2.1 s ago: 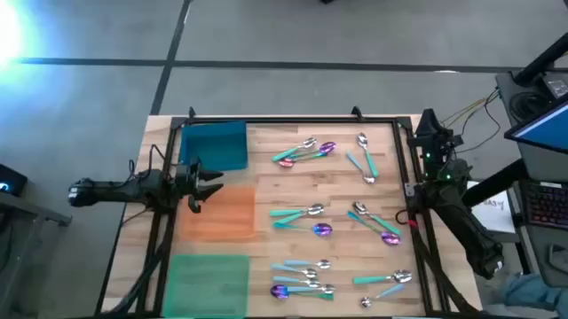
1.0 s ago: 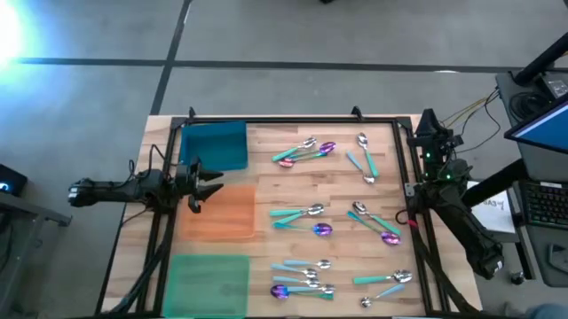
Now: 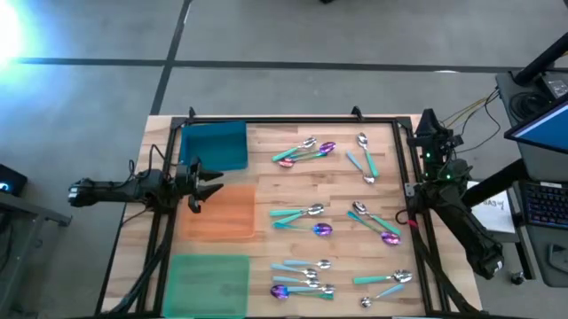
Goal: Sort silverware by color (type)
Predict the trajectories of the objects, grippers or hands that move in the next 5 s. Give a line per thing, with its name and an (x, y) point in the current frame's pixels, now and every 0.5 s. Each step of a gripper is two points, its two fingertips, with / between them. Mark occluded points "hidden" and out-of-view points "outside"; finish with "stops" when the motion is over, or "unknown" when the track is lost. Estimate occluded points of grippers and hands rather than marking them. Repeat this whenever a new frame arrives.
robot's right gripper: (416, 109)/(420, 108) (416, 109)/(420, 108) (416, 109)/(420, 108) (416, 109)/(420, 108) (416, 109)/(420, 108) (416, 109)/(420, 108) (416, 109)/(420, 108) (416, 108)/(419, 108) (399, 112)/(400, 112) (376, 113)/(379, 112) (374, 139)/(379, 138)

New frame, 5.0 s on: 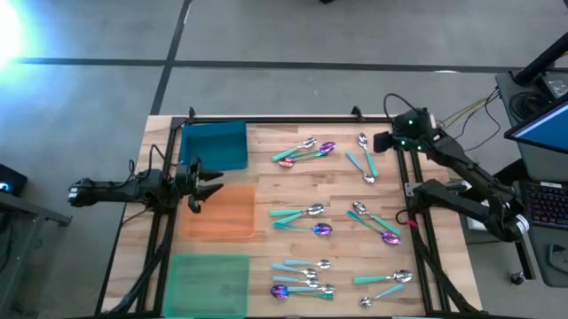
silver spoon with teal handle: (367, 155) (367, 155) (367, 155) (367, 155) (367, 155) (367, 155) (345, 141) (323, 127) (295, 132) (263, 151) (256, 156)
robot's left gripper: (223, 175)/(224, 184) (224, 176)/(224, 185) (224, 176)/(224, 185) (224, 176)/(224, 185) (224, 176)/(224, 185) (223, 175)/(223, 184) (218, 164)/(218, 172) (222, 160)/(223, 167) (244, 155)/(248, 163) (257, 156)/(262, 164) (257, 154)/(262, 161)
robot's right gripper: (374, 139)/(379, 138) (374, 153)/(379, 152) (372, 163)/(377, 162) (369, 167)/(374, 166) (369, 168)/(374, 167) (371, 168)/(373, 167) (365, 159)/(368, 159) (329, 136)/(330, 135) (298, 150)/(299, 148) (270, 163)/(271, 160) (263, 169)/(264, 166)

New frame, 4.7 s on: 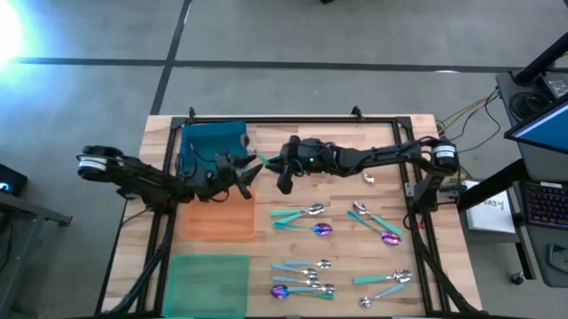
silver spoon with teal handle: (256, 153) (257, 159) (257, 158) (240, 147) (229, 148) (220, 150) (220, 160) stops
small silver spoon with blue handle: (360, 168) (360, 168) (360, 168) (360, 168) (360, 168) (361, 168) (362, 167) (362, 167) (362, 167) (350, 163) (317, 171)
robot's left gripper: (258, 156)/(263, 163) (261, 160)/(262, 161) (260, 158)/(260, 159) (243, 143)/(244, 144) (215, 139)/(216, 140) (209, 140)/(215, 145) (211, 141)/(217, 146) (231, 151)/(236, 157) (260, 175)/(261, 181) (259, 174)/(261, 181) (263, 172)/(265, 178)
robot's right gripper: (265, 166)/(266, 163) (263, 170)/(264, 167) (270, 171)/(273, 163) (320, 149)/(326, 142) (346, 154)/(352, 149) (355, 161)/(362, 156) (359, 169)/(365, 164) (360, 168)/(362, 167) (360, 170)/(361, 170) (349, 164)/(350, 164) (308, 167)/(309, 167)

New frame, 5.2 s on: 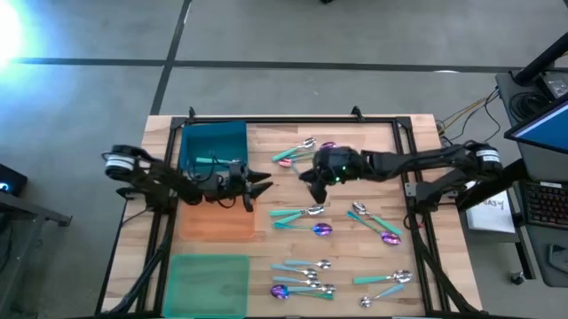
small silver spoon with blue handle: (301, 177) (291, 184) (282, 188) (277, 188) (262, 194) (228, 194) (217, 203) (221, 211) stops
robot's left gripper: (272, 176)/(273, 183) (275, 176)/(276, 184) (277, 177)/(278, 185) (277, 183)/(277, 184) (271, 194)/(270, 196) (241, 200)/(241, 201) (212, 185)/(215, 190) (218, 186)/(221, 192) (222, 184)/(225, 191) (224, 184)/(226, 191) (240, 205)/(240, 212)
robot's right gripper: (299, 178)/(299, 178) (289, 188)/(289, 187) (277, 188)/(277, 188) (284, 195)/(285, 192) (305, 212)/(306, 205) (305, 234)/(306, 228) (305, 229)/(305, 225) (305, 226)/(305, 222) (305, 228)/(305, 224) stops

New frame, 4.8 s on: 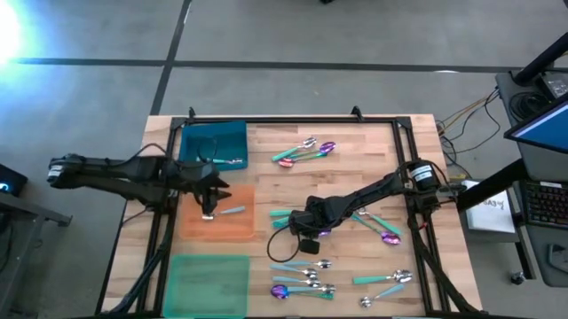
iridescent purple spoon: (304, 228) (299, 217) (284, 215) (274, 214) (273, 213) (272, 218) (267, 233) (263, 247) (225, 253) hidden hidden
robot's left gripper: (230, 189)/(232, 196) (243, 214)/(240, 221) (252, 204)/(251, 211) (262, 206)/(262, 213) (263, 207)/(262, 215) (263, 208)/(262, 209) (262, 207)/(262, 208) (263, 238)/(262, 239) (232, 257)/(231, 259) (215, 260)/(216, 266) (215, 263)/(215, 272)
robot's right gripper: (307, 229)/(307, 228) (299, 217)/(299, 217) (275, 213)/(275, 213) (270, 213)/(271, 212) (269, 211)/(269, 211) (269, 212)/(269, 211) (283, 209)/(284, 202) (321, 216)/(324, 209) (330, 220)/(332, 214) (356, 216)/(359, 210) (378, 215)/(382, 208)

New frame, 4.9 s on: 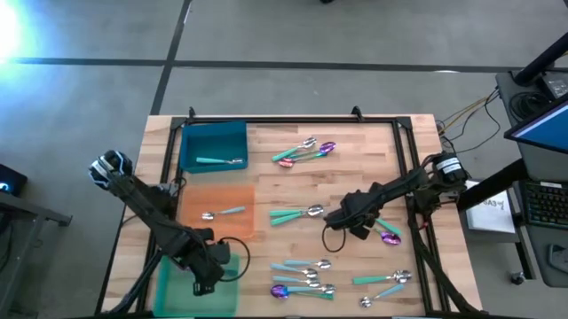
silver spoon with teal handle: (376, 219) (375, 222) (374, 224) (374, 224) (374, 224) (371, 225) (332, 212) (295, 211) (284, 212) (280, 212) (279, 212)
iridescent purple spoon: (375, 229) (373, 232) (371, 235) (371, 235) (371, 235) (362, 250) stops
robot's left gripper: (213, 264)/(213, 273) (224, 263)/(223, 273) (225, 252)/(225, 262) (226, 254)/(226, 264) (230, 257)/(230, 267) (249, 230)/(252, 240) (267, 225)/(269, 234) (274, 213)/(276, 222) (279, 214)/(280, 224) (277, 212)/(279, 221) (278, 211)/(280, 220)
robot's right gripper: (375, 215)/(378, 208) (379, 219)/(382, 213) (369, 222)/(372, 216) (367, 225)/(370, 220) (365, 227)/(368, 222) (365, 223)/(365, 223) (325, 204)/(325, 204) (278, 207)/(278, 207) (270, 213)/(270, 213) (270, 212)/(270, 212) (270, 218)/(270, 218)

